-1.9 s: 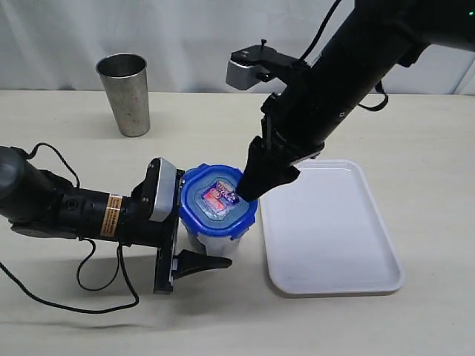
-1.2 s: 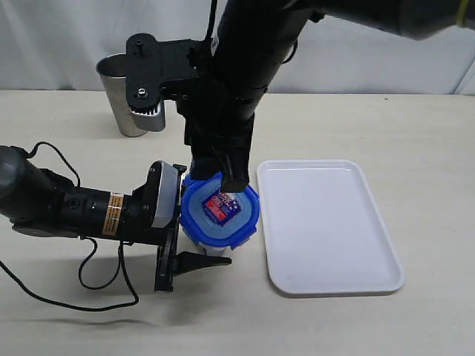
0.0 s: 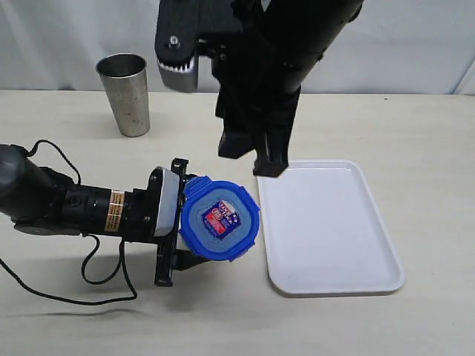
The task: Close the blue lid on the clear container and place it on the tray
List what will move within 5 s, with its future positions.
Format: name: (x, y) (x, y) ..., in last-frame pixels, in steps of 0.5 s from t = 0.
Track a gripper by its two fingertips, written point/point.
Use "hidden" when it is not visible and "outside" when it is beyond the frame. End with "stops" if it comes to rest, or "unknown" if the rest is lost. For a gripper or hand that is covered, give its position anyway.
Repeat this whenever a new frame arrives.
clear container with blue lid: (216, 220) (218, 223) (220, 227) (227, 226) (232, 222) (234, 226) (233, 232) (230, 240) (227, 247) (224, 243) (219, 221)
robot's left gripper: (232, 200)/(227, 252) (222, 190)/(212, 238) (225, 193)/(214, 241) (227, 191)/(218, 241) (230, 193)/(220, 243) (236, 195)/(226, 246) (238, 202)/(226, 254) (235, 211)/(222, 262) (235, 214)/(221, 266) (235, 219)/(219, 271) (239, 202)/(231, 256)
robot's right gripper: (229, 157)/(225, 118) (233, 218)/(217, 184) (224, 222)/(209, 188) (231, 226)/(219, 195) (241, 183)/(228, 148) (259, 211)/(246, 179) (257, 219)/(245, 192) (249, 231)/(238, 207) (249, 236)/(237, 214) (254, 250)/(243, 231) (215, 196)/(211, 172)

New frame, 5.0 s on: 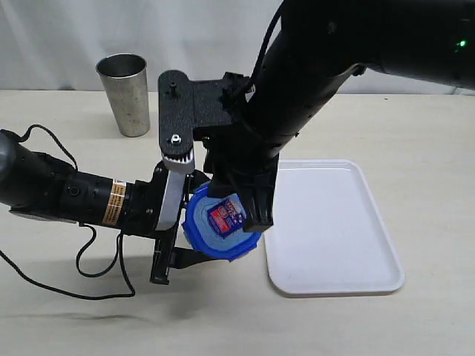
clear container with blue lid: (219, 221) (231, 180) (257, 160) (283, 139) (289, 134) (278, 146) (289, 157) (330, 170) (374, 167) (364, 161) (361, 167)
robot's left gripper: (239, 202)/(231, 256) (241, 176)/(246, 227) (238, 153)/(254, 190) (254, 138)/(270, 178) (279, 114)/(273, 160) (287, 127)/(258, 162) (294, 131)/(263, 165) (323, 171)/(314, 217) (374, 142)/(400, 183) (360, 163)/(384, 199) (356, 172)/(380, 207)
robot's right gripper: (215, 196)/(211, 172) (226, 113)/(239, 84) (293, 23)/(297, 19) outside outside outside outside outside outside outside outside

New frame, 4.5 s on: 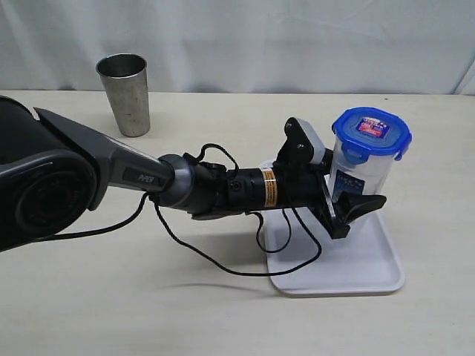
clear container with blue lid: (364, 161) (361, 167) (357, 173) (355, 178) (353, 181) (353, 182) (353, 182) (351, 178) stops
robot's left gripper: (360, 163)/(384, 199) (356, 172)/(380, 207) (354, 167)/(382, 210) (357, 162)/(385, 207) (342, 175)/(363, 220) (335, 181)/(353, 225) (326, 179)/(339, 227) (314, 176)/(319, 201) (280, 152)/(280, 152) (249, 101)/(249, 101) (197, 64)/(197, 64)

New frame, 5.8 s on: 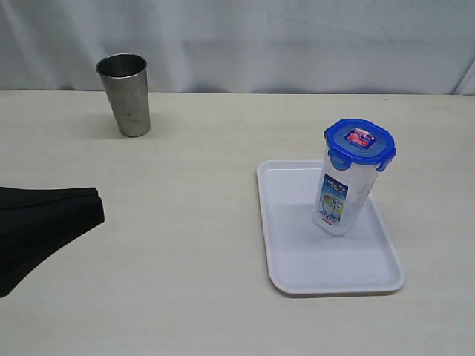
robot's left gripper: (107, 208)/(107, 208) (88, 153)/(88, 153) (22, 159)/(22, 159) outside outside outside outside outside outside stops

